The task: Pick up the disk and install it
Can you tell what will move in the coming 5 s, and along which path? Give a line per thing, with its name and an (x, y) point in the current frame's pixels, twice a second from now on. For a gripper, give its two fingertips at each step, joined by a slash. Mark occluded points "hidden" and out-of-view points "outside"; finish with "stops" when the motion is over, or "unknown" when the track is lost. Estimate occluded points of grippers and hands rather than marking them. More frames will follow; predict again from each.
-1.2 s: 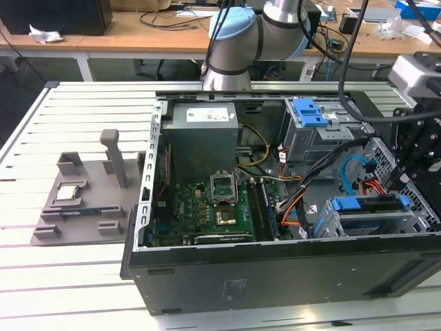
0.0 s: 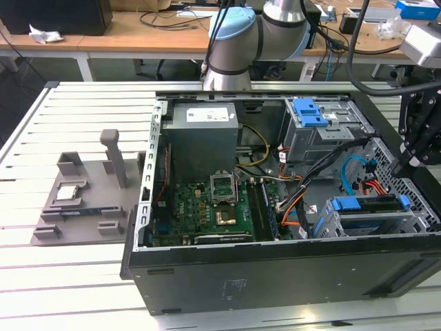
gripper: (402, 171)/(403, 172) (403, 171)/(403, 171) (403, 171)/(403, 171) (399, 166)/(406, 176) (396, 159)/(412, 182) (395, 157)/(414, 184) (390, 152)/(408, 178) (381, 148)/(399, 173) (371, 149)/(388, 174) (369, 155)/(386, 181) (367, 160)/(385, 186)

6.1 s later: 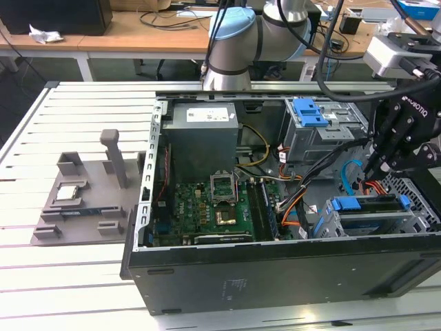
gripper: (372, 171)/(376, 177) (372, 171)/(376, 177) (373, 172)/(375, 176) (375, 175)/(377, 178) (375, 184)/(378, 187) (378, 189)/(380, 192) (378, 191)/(380, 194) (378, 192)/(380, 195) (377, 194)/(379, 197) (376, 196)/(378, 199) (375, 194)/(379, 201)

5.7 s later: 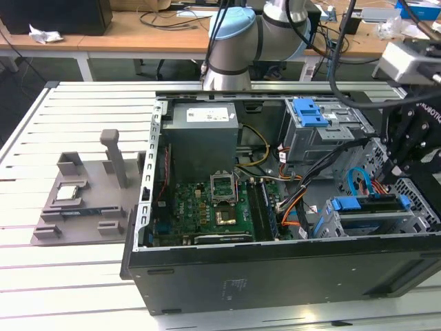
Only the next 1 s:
gripper: (385, 179)/(387, 183) (390, 172)/(390, 173) (391, 171)/(391, 171)

